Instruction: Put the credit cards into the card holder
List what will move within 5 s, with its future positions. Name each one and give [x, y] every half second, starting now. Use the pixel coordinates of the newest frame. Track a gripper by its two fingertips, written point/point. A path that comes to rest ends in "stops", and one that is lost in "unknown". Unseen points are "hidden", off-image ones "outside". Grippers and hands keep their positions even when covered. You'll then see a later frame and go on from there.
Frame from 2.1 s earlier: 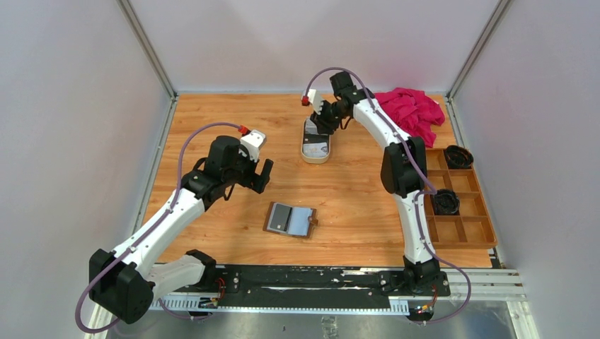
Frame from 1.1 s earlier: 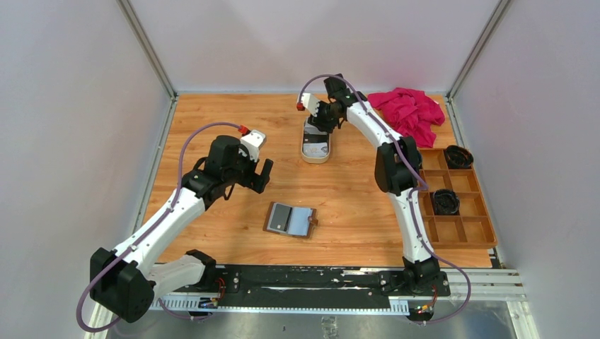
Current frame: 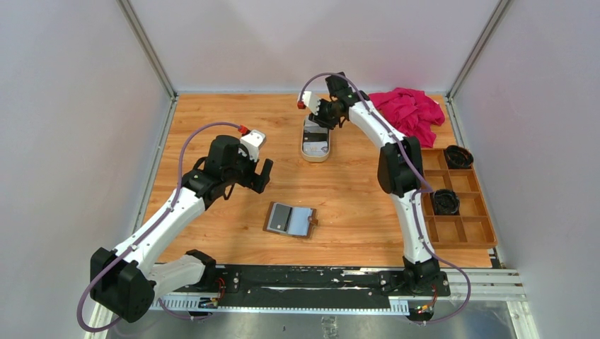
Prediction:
beige oval tray: [316, 140] [316, 140] [316, 140] [318, 140] [321, 143] [326, 151] [331, 159] [335, 167] stops
silver credit card: [316, 149] [316, 149] [316, 149] [319, 150] [325, 152] [331, 160] [337, 168] [344, 175] stops
robot's left gripper: [246, 166]/[269, 179] [246, 166]/[269, 179] [246, 166]/[269, 179] [246, 166]/[269, 179] [247, 166]/[270, 179] [262, 166]/[281, 181] [279, 172]/[298, 181] [285, 165]/[306, 170] [299, 157]/[314, 155] [302, 151]/[315, 149] [304, 155]/[314, 153]
robot's right gripper: [321, 126]/[323, 120] [322, 129]/[326, 119] [327, 134]/[333, 132] [328, 139]/[330, 138] [336, 141]/[337, 141] [347, 158]/[347, 158] [350, 163]/[354, 154] [337, 163]/[347, 151] [333, 161]/[346, 165] [327, 160]/[337, 166] [326, 162]/[332, 167]

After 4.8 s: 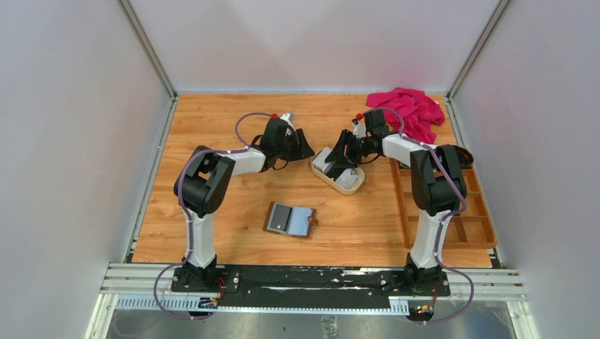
robot's left gripper: [304, 155]/[314, 153] [305, 155]/[314, 154] [303, 160]/[313, 158] [300, 156]/[311, 155] [303, 161]/[313, 160] [302, 161]/[313, 160] [294, 152]/[307, 154] [314, 147]/[330, 159] [321, 150]/[335, 165] [318, 153]/[328, 165] [319, 155]/[327, 164]
robot's right gripper: [326, 161]/[333, 166] [327, 162]/[331, 165] [328, 160]/[330, 162] [326, 160]/[333, 165] [326, 161]/[329, 163] [327, 163]/[328, 163] [327, 162]/[331, 164] [344, 154]/[347, 155] [355, 151]/[358, 152] stops

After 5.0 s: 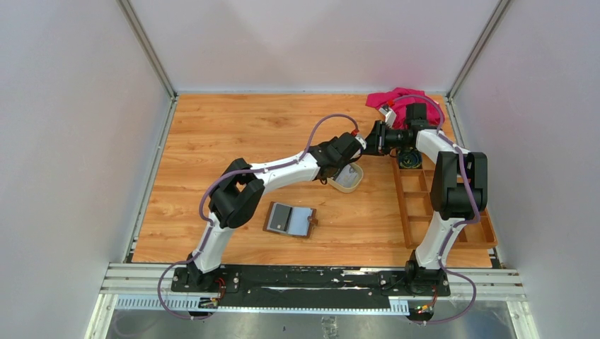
silver credit card: [346, 176] [345, 175] [344, 175] [344, 175] [344, 175] [318, 179] [308, 200] [306, 200] [312, 193] [316, 193] [317, 195]
robot's left gripper: [319, 154]/[327, 164] [321, 158]/[326, 163] [323, 161]/[324, 162] [328, 162]/[328, 162] [328, 159]/[328, 159] [314, 177]/[314, 177] [303, 203]/[303, 203] [299, 204]/[299, 204] [304, 195]/[304, 195] [308, 195]/[308, 195] [307, 195]/[310, 196]
robot's right gripper: [355, 150]/[358, 152] [355, 151]/[357, 152] [355, 151]/[357, 152] [355, 151]/[357, 152] [355, 152]/[357, 153] [370, 141]/[379, 130] [349, 189]/[351, 170] [339, 203]/[338, 185] [335, 198]/[335, 183] [324, 194]/[325, 186] [320, 193]/[320, 193]

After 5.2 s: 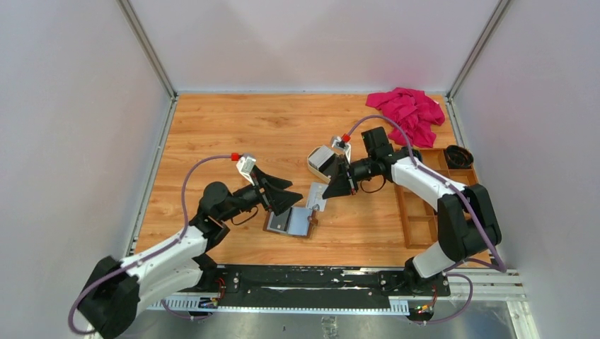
silver credit card: [317, 197] [314, 213] [314, 217] [314, 218] [303, 212] [288, 205] [284, 206] stops
robot's left gripper: [292, 183]/[302, 194] [292, 192]/[303, 205] [302, 202]/[310, 215] [311, 208]/[314, 213] [308, 206]/[308, 206] [288, 199]/[288, 199] [278, 195]/[278, 195] [278, 200]/[278, 200] stops
robot's right gripper: [322, 196]/[322, 196] [318, 212]/[318, 212] [318, 215]/[318, 215] [319, 216]/[319, 216] [323, 219]/[320, 209] [325, 227]/[322, 217] [325, 237]/[319, 224] [328, 228]/[327, 220] [320, 218]/[323, 212] [317, 214]/[323, 212] [315, 212]/[321, 211]

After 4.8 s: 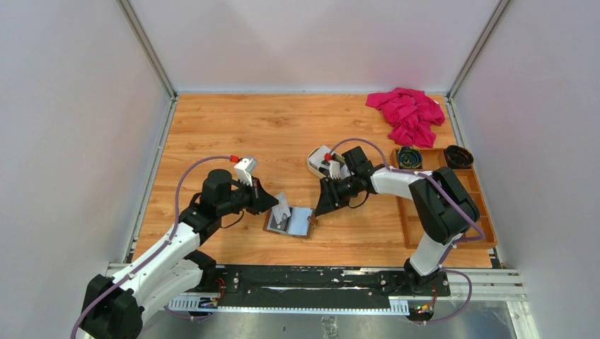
silver credit card: [280, 208] [280, 208] [282, 210] [286, 213] [288, 214] [291, 214] [293, 215] [294, 218] stops
robot's left gripper: [278, 200]/[278, 200] [278, 200]/[278, 200] [280, 203]/[280, 203] [283, 205]/[283, 205] [284, 206]/[284, 206] [287, 205]/[287, 205] [290, 207]/[290, 207] [292, 210]/[292, 210] stops
robot's right gripper: [315, 213]/[322, 212] [313, 216]/[316, 216] [318, 215]/[318, 215] [325, 211]/[325, 211] [332, 205]/[336, 199] [331, 186]/[334, 166] [331, 216]/[329, 197] [328, 217]/[325, 198] [326, 224]/[322, 205] stops

